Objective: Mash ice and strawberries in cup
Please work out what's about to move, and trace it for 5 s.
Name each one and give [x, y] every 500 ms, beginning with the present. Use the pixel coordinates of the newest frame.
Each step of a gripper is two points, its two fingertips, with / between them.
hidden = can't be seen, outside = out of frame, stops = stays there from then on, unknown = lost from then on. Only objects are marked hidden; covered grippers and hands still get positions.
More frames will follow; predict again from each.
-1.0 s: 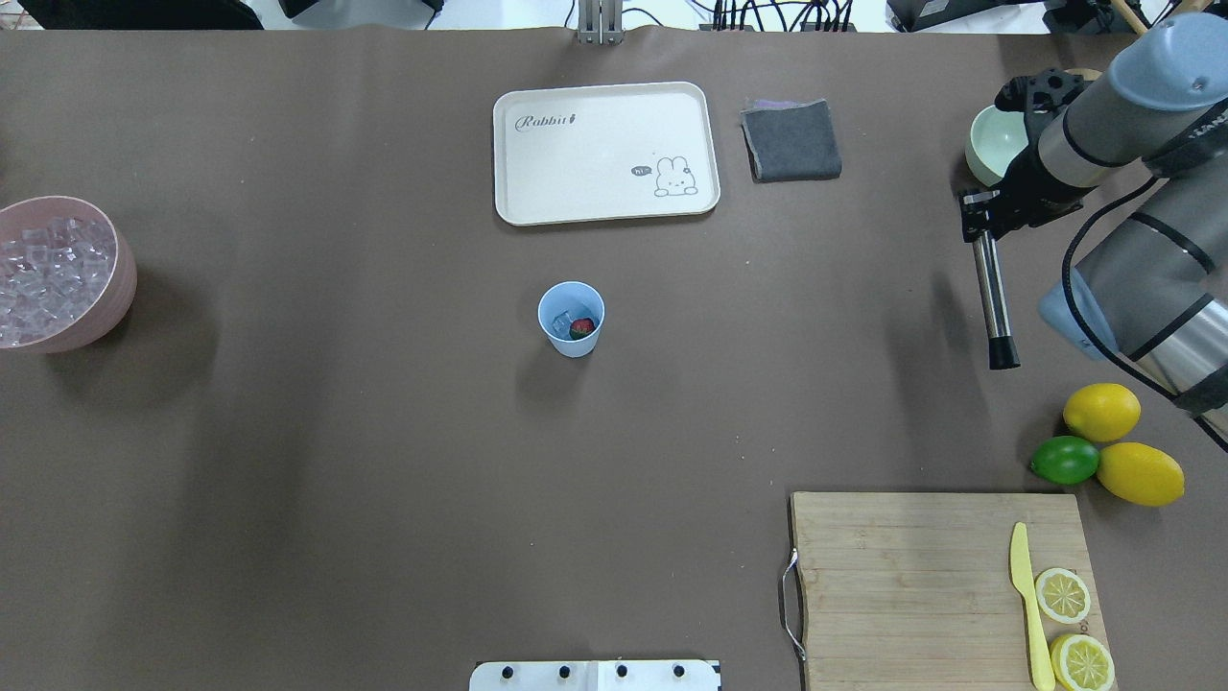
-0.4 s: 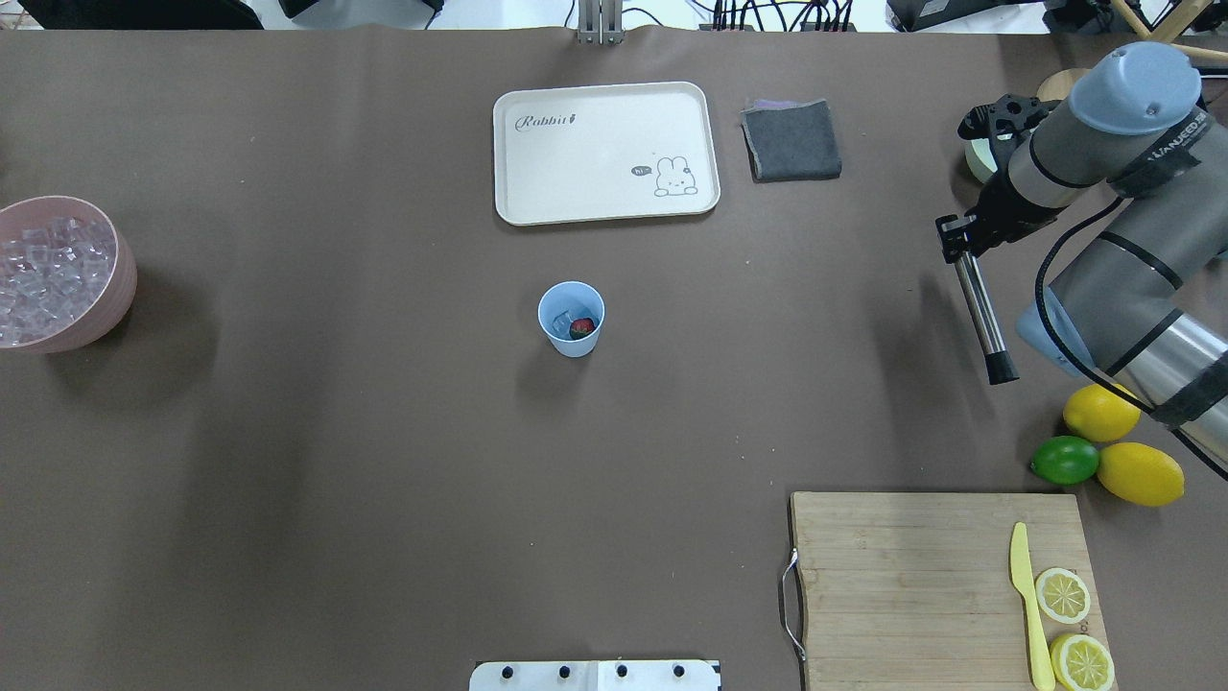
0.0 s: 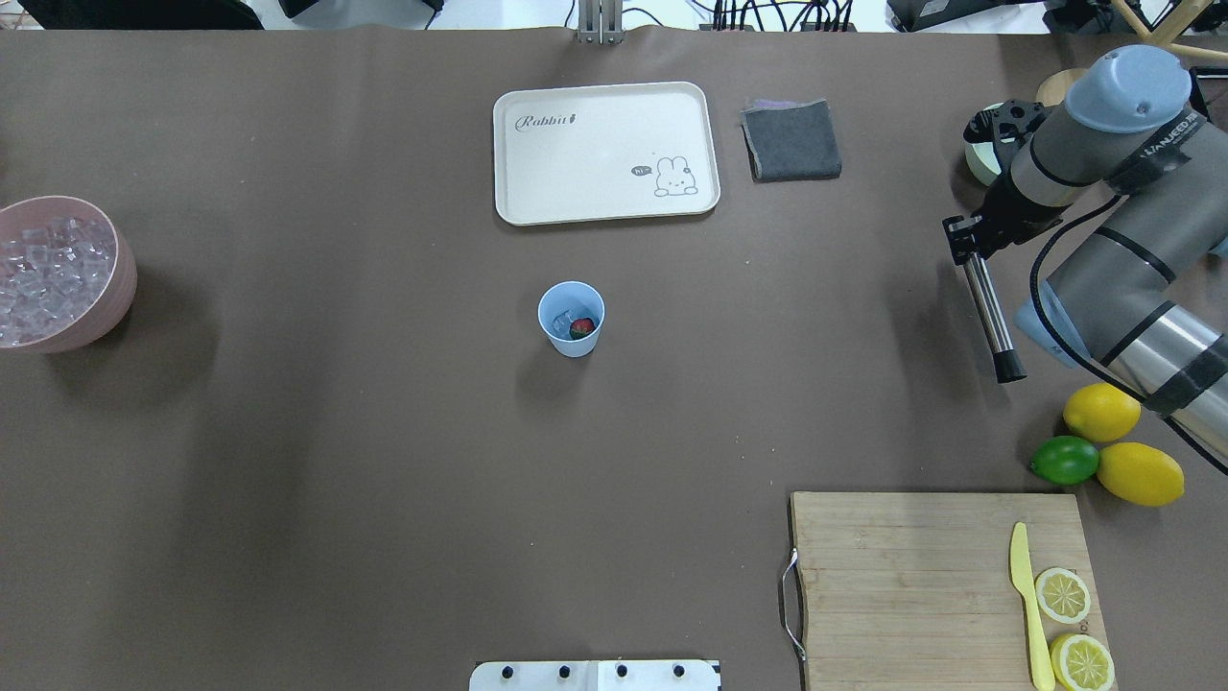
robot's right gripper: [954, 262]/[973, 259] [960, 264]/[980, 262] [961, 267]/[981, 265] [950, 264]/[986, 261] [955, 224]/[1022, 225] [1081, 166]/[1159, 170] outside outside outside outside outside

